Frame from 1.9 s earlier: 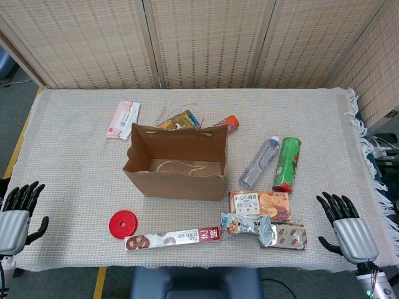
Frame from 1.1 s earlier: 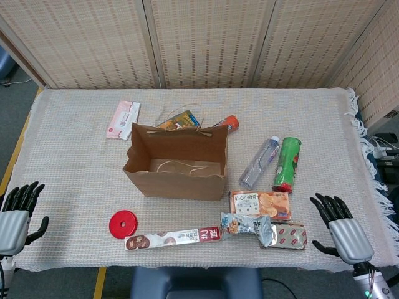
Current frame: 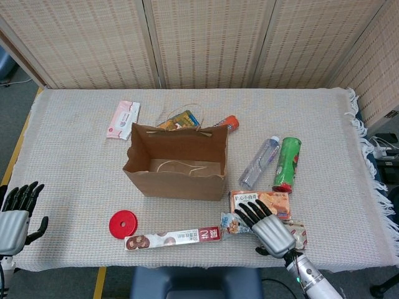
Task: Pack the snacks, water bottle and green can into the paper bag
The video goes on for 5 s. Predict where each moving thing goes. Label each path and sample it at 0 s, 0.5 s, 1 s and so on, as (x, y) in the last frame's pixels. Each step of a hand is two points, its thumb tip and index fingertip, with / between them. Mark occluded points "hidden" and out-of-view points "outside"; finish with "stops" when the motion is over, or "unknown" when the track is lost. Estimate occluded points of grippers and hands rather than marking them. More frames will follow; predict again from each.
blue and white snack bag: (247, 227) (247, 227) (248, 228) (247, 224) (241, 186) (222, 150) (187, 136) (187, 153) (192, 171) stops
right hand: (256, 249)/(235, 211) (249, 247)/(229, 218) (244, 232)/(234, 217) (242, 224)/(235, 210) (240, 188)/(234, 172) (223, 152)/(218, 134) (187, 138)/(181, 118) (187, 151)/(175, 115) (219, 160)/(211, 109) (269, 205)/(262, 158) (280, 232)/(265, 190)

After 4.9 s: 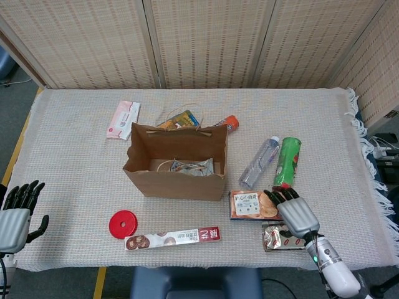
orange cookie box: (260, 205) (260, 205) (260, 205) (260, 205) (260, 205) (260, 205) (260, 199) (269, 161) (231, 123) (183, 124) (173, 143)
gold foil snack pack: (286, 235) (286, 235) (286, 235) (286, 235) (286, 235) (286, 235) (286, 243) stops
right hand: (280, 232)/(264, 191) (279, 229)/(266, 190) (274, 224)/(262, 184) (266, 225)/(253, 186) (262, 226)/(249, 188) (258, 225)/(244, 188) (255, 215)/(248, 182) (259, 179)/(262, 141) (223, 147)/(227, 97) (178, 149)/(174, 99) (169, 165)/(159, 116)

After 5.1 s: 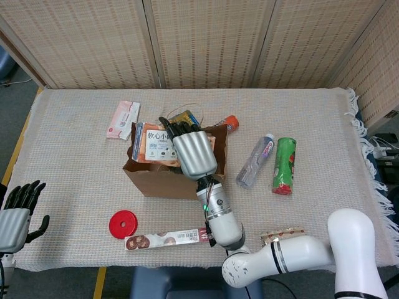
orange cookie box: (174, 146) (189, 158) (188, 179) stops
clear water bottle: (256, 161) (256, 161) (256, 161) (256, 161) (256, 161) (256, 161) (256, 161) (256, 161) (257, 168) (254, 155) (257, 123)
right hand: (170, 168)/(160, 118) (180, 159)/(172, 110) (211, 151)/(208, 100) (261, 167)/(257, 122) (264, 180)/(250, 141) (259, 181)/(246, 150) (255, 183)/(240, 154) (252, 184)/(236, 156) (250, 182)/(238, 164) (249, 171)/(239, 148) (252, 147)/(244, 119)

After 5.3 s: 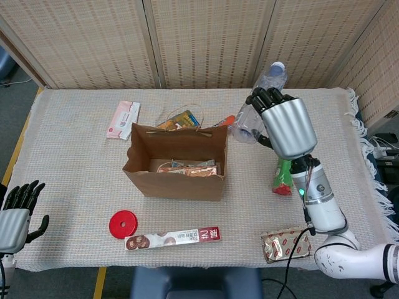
clear water bottle: (259, 104) (210, 107) (201, 110) (191, 118) (188, 121) (180, 155) (173, 153) (158, 155) (152, 156) stops
right hand: (254, 132)/(247, 102) (219, 133)/(208, 106) (220, 135)/(199, 123) (210, 148)/(202, 136) (206, 150)/(184, 132) (202, 153)/(166, 142) (206, 144)/(170, 115) (252, 155)/(230, 118) (283, 176)/(266, 148) (292, 184)/(280, 167) (293, 181)/(285, 165)

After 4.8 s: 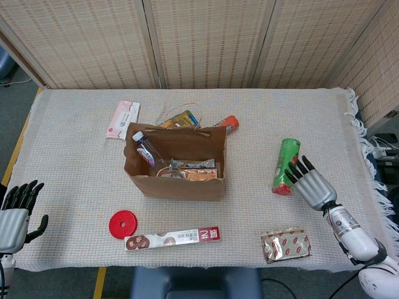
green can: (286, 166) (286, 166) (286, 166) (285, 167) (280, 164) (276, 144) (272, 107) (223, 117) (188, 140) (184, 151) (193, 164)
right hand: (295, 184)/(286, 171) (288, 176)/(284, 156) (289, 174)/(281, 154) (287, 174)/(278, 156) (283, 176)/(284, 165) (279, 165)/(286, 151) (270, 146)/(267, 110) (226, 158)/(220, 115) (193, 175)/(187, 132) (186, 181)/(184, 141) (192, 186)/(190, 152)

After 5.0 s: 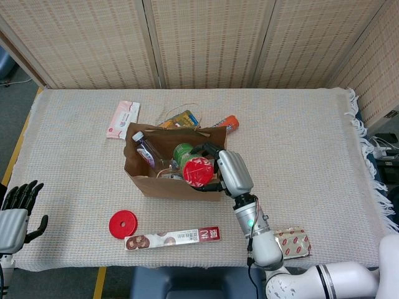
green can: (193, 164) (191, 184) stops
gold foil snack pack: (286, 245) (286, 245) (286, 245) (286, 245) (286, 245) (286, 245) (286, 245) (286, 245) (286, 245) (289, 245) (291, 237)
right hand: (192, 186)/(190, 152) (196, 174)/(203, 124) (233, 161)/(243, 111) (270, 199)/(262, 153) (269, 246)/(246, 204) (280, 262)/(250, 224) (285, 265)/(255, 229) (286, 265)/(256, 230) (285, 262)/(259, 232) (281, 258)/(264, 235) (279, 245)/(267, 222)

